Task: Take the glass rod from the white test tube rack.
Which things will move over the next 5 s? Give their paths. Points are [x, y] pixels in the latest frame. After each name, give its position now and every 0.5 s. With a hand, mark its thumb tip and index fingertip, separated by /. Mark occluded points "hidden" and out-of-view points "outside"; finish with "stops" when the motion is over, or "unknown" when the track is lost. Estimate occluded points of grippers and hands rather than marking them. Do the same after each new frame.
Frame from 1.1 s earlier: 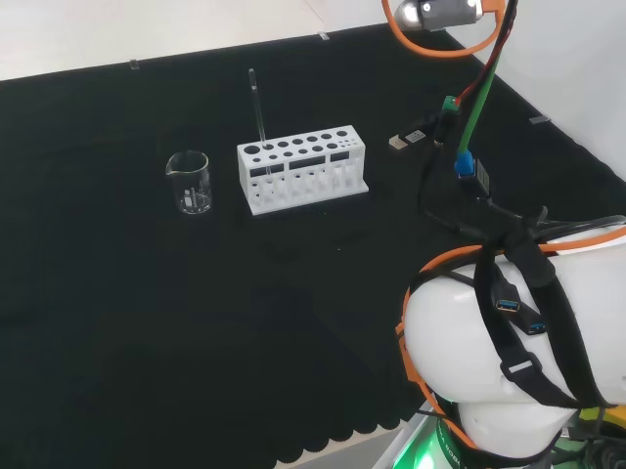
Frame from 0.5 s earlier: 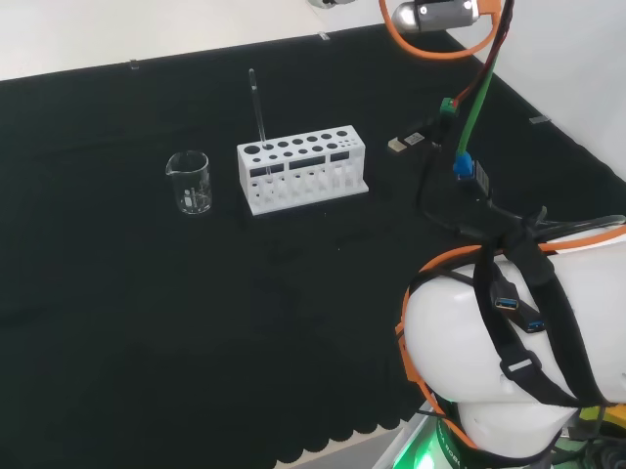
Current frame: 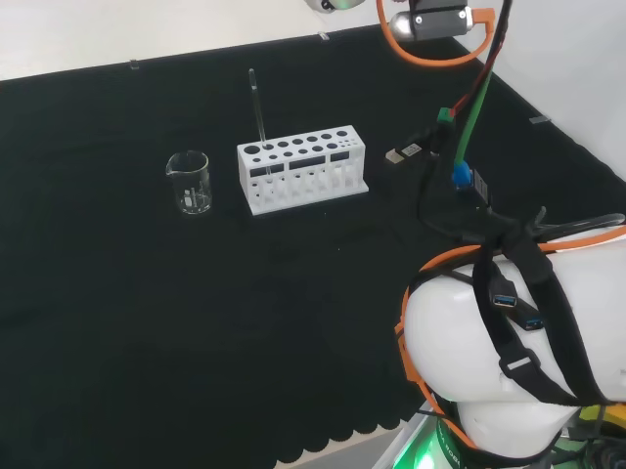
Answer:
five-fingered robot hand: [313, 2]/[317, 0] [299, 13]/[303, 0] [283, 9]/[288, 0] [267, 5]/[274, 0] [257, 15]/[265, 0] [250, 28]/[258, 3] [246, 42]/[255, 18] [243, 56]/[251, 34] [241, 66]/[248, 46] [240, 74]/[247, 57] [241, 81]/[246, 66]

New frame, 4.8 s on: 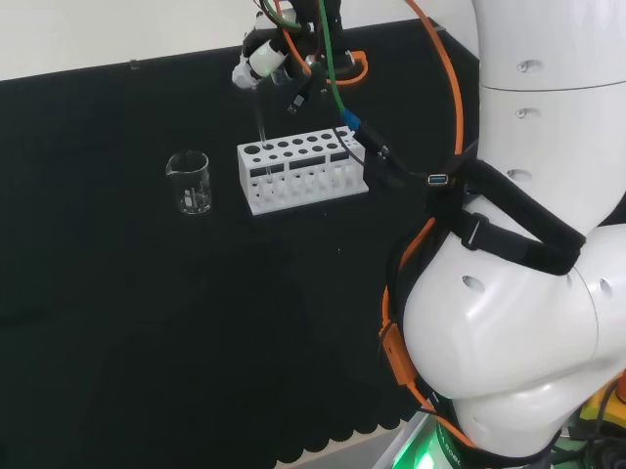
clear glass rod: [261, 132] [261, 132] [261, 132] [261, 132] [261, 132] [260, 131] [262, 121] [266, 105] [268, 87] [267, 80] [267, 75]
five-fingered robot hand: [240, 79]/[246, 64] [243, 84]/[246, 69] [247, 88]/[246, 74] [250, 91]/[246, 78] [250, 88]/[245, 79] [253, 84]/[245, 84] [260, 75]/[250, 79] [267, 62]/[257, 65] [268, 46]/[259, 50] [267, 38]/[258, 43] [266, 33]/[257, 38]

